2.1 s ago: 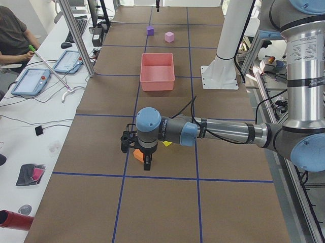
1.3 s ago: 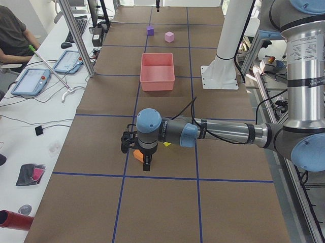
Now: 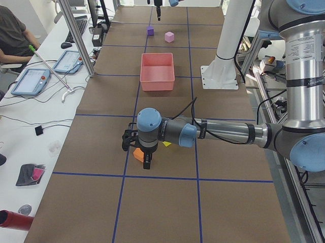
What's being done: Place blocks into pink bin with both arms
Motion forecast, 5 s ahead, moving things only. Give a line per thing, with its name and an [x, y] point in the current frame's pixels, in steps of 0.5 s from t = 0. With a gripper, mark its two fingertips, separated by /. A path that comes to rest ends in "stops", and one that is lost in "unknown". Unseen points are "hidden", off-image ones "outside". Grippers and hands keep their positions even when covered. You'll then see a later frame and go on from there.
pink block: [169, 37] [169, 37] [169, 37] [169, 37] [169, 37] [169, 37] [169, 37] [167, 38] [161, 43] [161, 51] [164, 61]
robot's left gripper: [147, 166]/[149, 149] [147, 165]/[149, 148] [147, 165]/[149, 148] [147, 165]/[149, 148] [147, 165]/[150, 148] [148, 164]/[151, 147] [149, 153]/[153, 138] [151, 141]/[158, 129] [153, 137]/[164, 127] [156, 138]/[167, 129] [158, 138]/[170, 130]
robot's right gripper: [159, 21]/[159, 18] [165, 28]/[162, 25] [170, 33]/[166, 30] [172, 35]/[166, 31] [172, 36]/[166, 33] [172, 37]/[166, 34] [172, 37]/[167, 35] [169, 38]/[165, 35] [158, 42]/[158, 39] [161, 53]/[162, 50] [164, 61]/[165, 58]

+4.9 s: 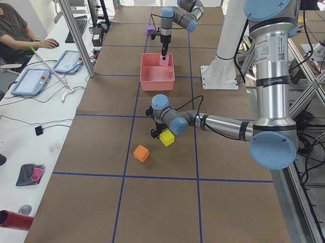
pink block: [164, 60] [166, 66] [167, 69] stops
purple block: [150, 31] [150, 31] [150, 31] [150, 31] [150, 31] hidden hidden hidden hidden hidden [141, 30]
yellow block: [167, 138] [167, 138] [166, 134] [164, 122] [162, 109] [159, 95] [156, 80] [153, 65] [156, 67] [158, 69] [161, 71]
robot's left gripper: [158, 138]/[169, 130] [161, 139]/[172, 132] [162, 142]/[173, 134] [164, 142]/[172, 136] [161, 122]/[167, 117] [156, 90]/[161, 83] [153, 74]/[157, 67] [153, 71]/[156, 64] [153, 71]/[157, 64] [155, 72]/[158, 66] [160, 75]/[163, 69]
robot's right gripper: [164, 60]/[165, 57] [165, 65]/[166, 61] [165, 64]/[167, 58] [155, 42]/[157, 38] [152, 28]/[152, 23] [152, 26]/[151, 21] [151, 30]/[150, 25] [150, 32]/[149, 27] [150, 33]/[149, 29] [149, 32]/[148, 29] [142, 32]/[142, 29]

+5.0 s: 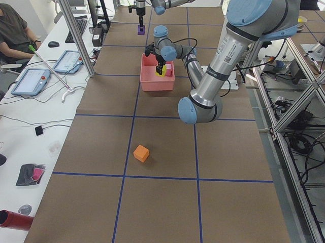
purple block: [141, 30] [145, 40] [150, 50] [152, 55] hidden [158, 64] stops
yellow block: [161, 71] [162, 73] [162, 76] stops
orange block: [141, 153] [141, 153] [141, 153] [141, 153] [141, 153] [141, 153] [141, 153] [141, 153] [141, 153] [141, 152] [145, 123]
robot's left gripper: [160, 75]/[163, 69] [163, 79]/[166, 74] [158, 75]/[163, 67] [145, 75]/[151, 65] [124, 106]/[134, 97] [118, 137]/[130, 127] [125, 157]/[137, 147] [130, 156]/[139, 144] [134, 156]/[143, 143] [138, 160]/[146, 148] [142, 152]/[147, 144]
robot's right gripper: [142, 32]/[142, 29] [144, 41]/[145, 39] [150, 53]/[151, 50] [155, 60]/[156, 57] [156, 61]/[157, 57] [149, 45]/[151, 42] [147, 32]/[148, 29] [148, 31]/[149, 28] stops

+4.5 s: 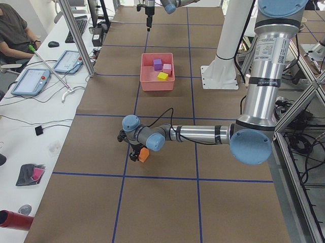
orange block: [141, 153] [145, 124] [148, 95] [152, 65] [151, 63] [151, 66] [151, 69] [151, 72] stops
robot's left gripper: [137, 160]/[145, 148] [142, 153]/[147, 145] [142, 101]/[144, 93] [153, 69]/[153, 62] [153, 67]/[153, 61] [152, 71]/[153, 65] [151, 74]/[152, 66] [149, 69]/[150, 60] [141, 95]/[146, 84] [129, 137]/[134, 122] [124, 158]/[128, 142]
robot's right gripper: [149, 32]/[150, 29] [150, 32]/[152, 29] [151, 30]/[152, 27] [152, 30]/[153, 25] [152, 30]/[153, 26] [152, 30]/[153, 26] [152, 30]/[153, 26] [151, 27]/[151, 23] [149, 17]/[149, 13] [149, 12]/[149, 8] [150, 11]/[151, 8]

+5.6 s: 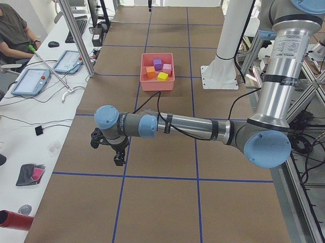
robot's left gripper: [124, 163]/[127, 146] [134, 166]/[139, 149] [143, 169]/[146, 151] [146, 171]/[149, 153] [146, 171]/[148, 153] [146, 171]/[148, 153] [144, 171]/[147, 153] stops

